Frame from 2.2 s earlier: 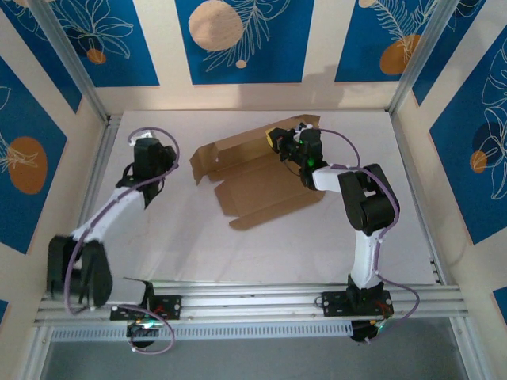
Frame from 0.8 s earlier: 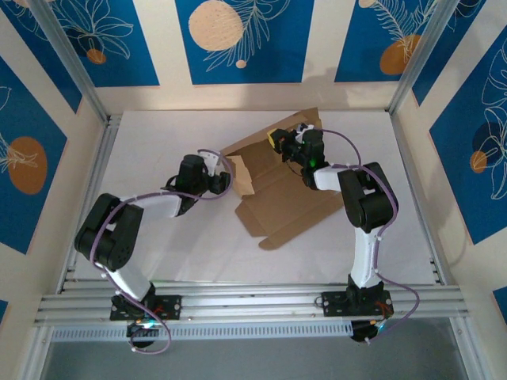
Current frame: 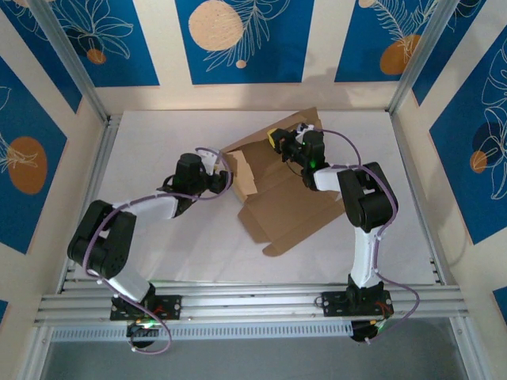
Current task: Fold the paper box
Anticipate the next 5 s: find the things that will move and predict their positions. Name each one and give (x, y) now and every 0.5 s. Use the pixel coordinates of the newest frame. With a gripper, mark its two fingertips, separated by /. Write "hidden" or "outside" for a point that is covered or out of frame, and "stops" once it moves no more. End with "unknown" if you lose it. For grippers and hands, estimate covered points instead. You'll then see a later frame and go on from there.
brown cardboard box: (284, 181) (283, 188) (279, 178) (275, 169) (273, 172) (271, 176) (271, 174) (268, 172) (265, 178) (262, 186) (258, 189)
robot's left gripper: (219, 168)/(233, 173) (216, 170)/(231, 175) (215, 170)/(230, 177) (215, 172)/(231, 180) (207, 169)/(226, 178) (206, 180)/(223, 188) (215, 186)/(231, 195) (213, 167)/(232, 174) (213, 164)/(222, 167) (217, 156)/(223, 159) (224, 153)/(228, 156)
robot's right gripper: (268, 133)/(268, 133) (270, 140)/(270, 140) (268, 134)/(268, 134) (265, 130)/(265, 130) (266, 135)/(266, 135) (262, 136)/(262, 136) (262, 134)/(262, 135) (261, 134)/(261, 135) (260, 140)/(260, 143) (256, 145)/(265, 153) (279, 113)/(292, 119)

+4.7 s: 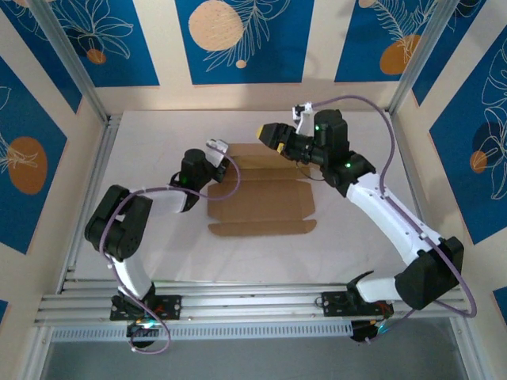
brown cardboard box: (261, 188) (257, 190) (252, 191) (246, 194) (241, 196) (238, 197) stops
robot's left gripper: (221, 152)/(227, 155) (222, 151)/(227, 154) (222, 145)/(226, 148) (216, 149)/(219, 150) (212, 152)/(220, 155) (212, 156)/(222, 158) (212, 156)/(226, 159) (206, 155)/(219, 160) (217, 153)/(220, 154) (219, 154)/(220, 154) (215, 156)/(221, 157)
robot's right gripper: (258, 133)/(268, 139) (278, 117)/(291, 122) (255, 146)/(264, 149) (240, 154)/(249, 158) (238, 156)/(247, 159) (237, 159)/(247, 162) (241, 158)/(248, 160) stops

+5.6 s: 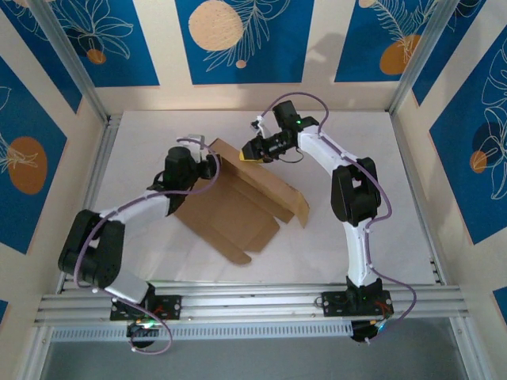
brown cardboard box: (238, 201) (238, 202) (239, 202) (241, 201) (243, 199) (247, 197) (250, 190) stops
robot's left gripper: (201, 153)/(217, 154) (195, 143)/(215, 137) (204, 142)/(220, 138) (202, 142)/(218, 137) (202, 142)/(217, 137) (202, 143)/(217, 137) (196, 154)/(211, 146) (195, 157)/(210, 149) stops
robot's right gripper: (241, 159)/(247, 160) (241, 158)/(247, 160) (243, 156)/(251, 158) (273, 153)/(286, 157) (287, 177)/(300, 186) (279, 162)/(290, 173) (273, 144)/(281, 154) (274, 146)/(281, 157) (277, 137)/(279, 144) (276, 141)/(280, 152) (298, 158)/(301, 160)

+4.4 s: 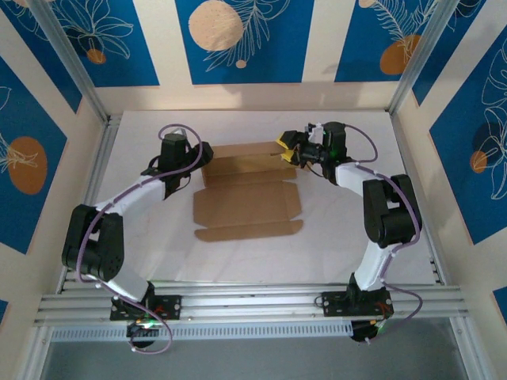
brown cardboard box: (249, 190) (249, 190) (249, 190) (250, 189) (251, 187) (251, 186) (252, 183) stops
robot's right gripper: (276, 139)/(278, 149) (299, 152)/(303, 156) (294, 176)/(294, 176) (300, 162)/(305, 168) (292, 165)/(300, 174) (296, 161)/(299, 166) (287, 157)/(290, 162) (273, 153)/(275, 158) (274, 159)/(278, 166) (291, 157)/(291, 157) (293, 147)/(294, 147)

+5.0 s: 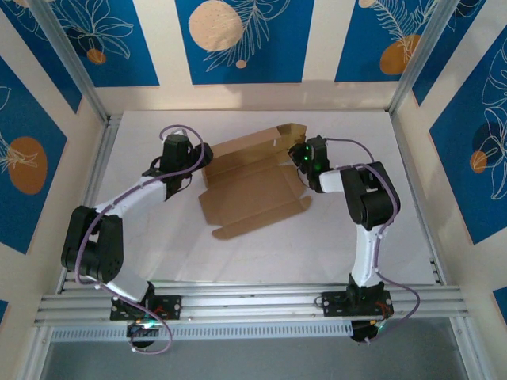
robot's right gripper: (294, 148)/(294, 148) (290, 152)/(290, 152) (285, 149)/(285, 149) (286, 152)/(287, 153) (290, 152)/(290, 152) (289, 152)/(289, 153) (282, 146)/(282, 146) (269, 150)/(270, 150) (267, 154)/(267, 155) (290, 146)/(294, 148) (302, 108)/(316, 107)

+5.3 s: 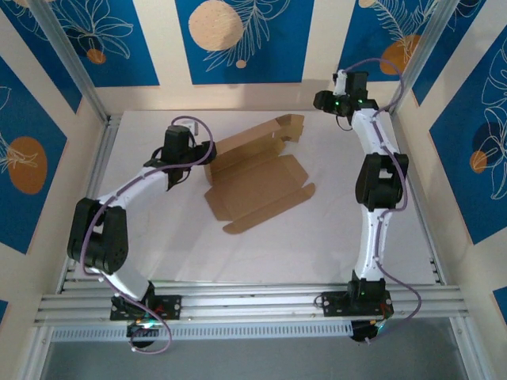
brown cardboard box: (257, 173) (254, 174) (254, 175) (255, 174) (255, 174) (249, 177) (244, 179) (242, 181) (240, 183) (236, 186) (233, 191)
robot's right gripper: (315, 100)/(324, 102) (291, 136)/(295, 137) (277, 142)/(282, 140) (316, 110)/(318, 109) (302, 118)/(303, 119) (284, 134)/(288, 134) (277, 143)/(282, 140) (280, 145)/(280, 144) (280, 150)/(281, 149) (280, 160)/(281, 160) (278, 173)/(282, 167)

